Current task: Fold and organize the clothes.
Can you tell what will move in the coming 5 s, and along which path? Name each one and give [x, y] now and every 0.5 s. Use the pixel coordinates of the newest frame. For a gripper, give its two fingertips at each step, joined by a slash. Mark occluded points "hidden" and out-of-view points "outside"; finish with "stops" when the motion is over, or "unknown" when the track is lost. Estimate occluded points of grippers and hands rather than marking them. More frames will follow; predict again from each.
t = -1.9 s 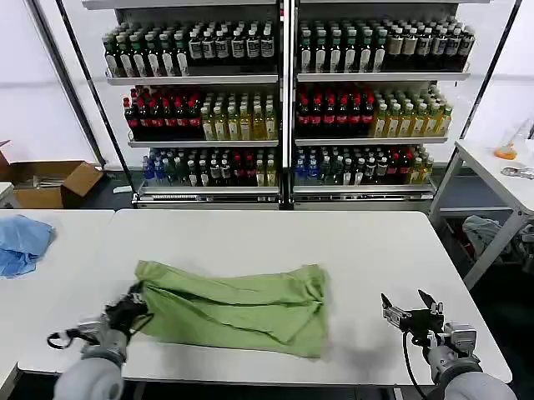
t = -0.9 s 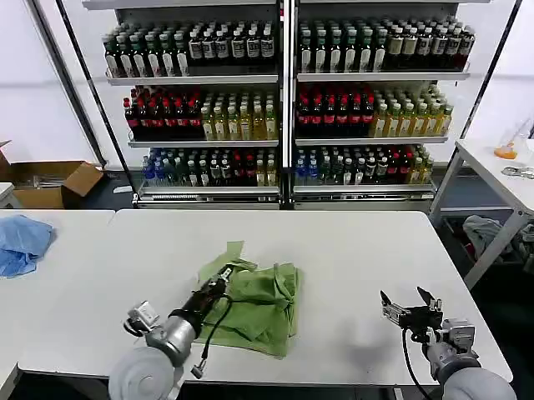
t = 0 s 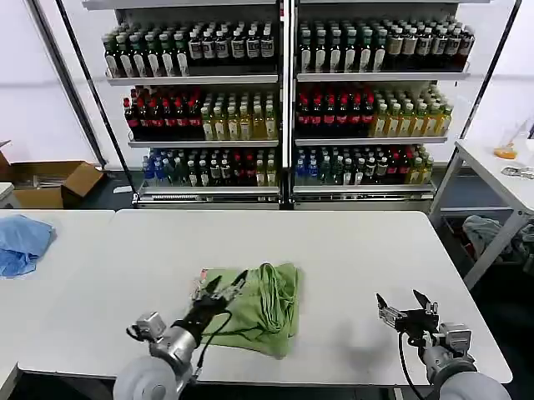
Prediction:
green shirt: [248, 309] [248, 309] [248, 309] [250, 307] [252, 306] [252, 306] [251, 306] [251, 306] [253, 306] [255, 306] [259, 306]
left gripper: [220, 276]/[247, 270] [181, 292]/[212, 289] [188, 296]/[217, 292] [203, 288]/[216, 286] [211, 279]/[214, 280] [187, 269]/[189, 270] [164, 263]/[167, 263] [193, 285]/[212, 277] [206, 290]/[233, 281] [206, 282]/[221, 277] [210, 286]/[230, 281]

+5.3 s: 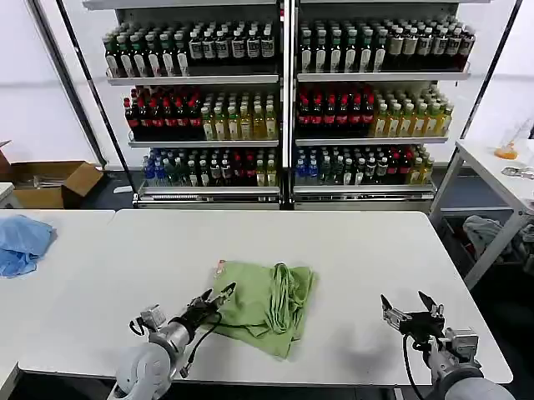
green shirt: [261, 307] [263, 305] [263, 304] [214, 293] [174, 278] [179, 272] [236, 285] [237, 285] [237, 284] [235, 284] [239, 282]
left gripper: [212, 288]/[235, 283] [220, 283]/[228, 281] [221, 278]/[224, 278] [173, 259]/[176, 260] [165, 247]/[169, 248] [215, 248]/[220, 249] [278, 259]/[291, 260] [228, 251]/[257, 252] [164, 266]/[198, 260] [148, 275]/[182, 269] [147, 277]/[182, 271]
right gripper: [381, 294]/[419, 291] [381, 295]/[419, 292] [382, 294]/[420, 291] [380, 292]/[418, 289] [378, 292]/[416, 289] [379, 293]/[417, 290] [373, 288]/[410, 285] [336, 276]/[370, 274] [283, 274]/[309, 271] [269, 280]/[286, 275] [279, 272]/[284, 271]

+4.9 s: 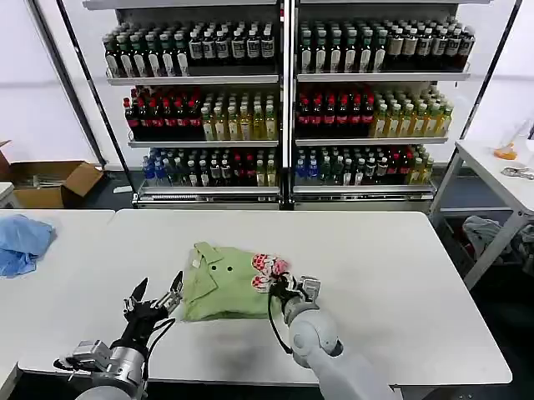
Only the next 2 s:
green shirt: [234, 283] [262, 275] [298, 272] stops
left gripper: [147, 277]/[182, 271] [149, 277]/[184, 271] [158, 273]/[192, 269] stops
right gripper: [275, 274]/[279, 273] [295, 264]/[300, 263] [341, 248]/[356, 246] [362, 249]/[400, 244] [371, 253]/[412, 248]

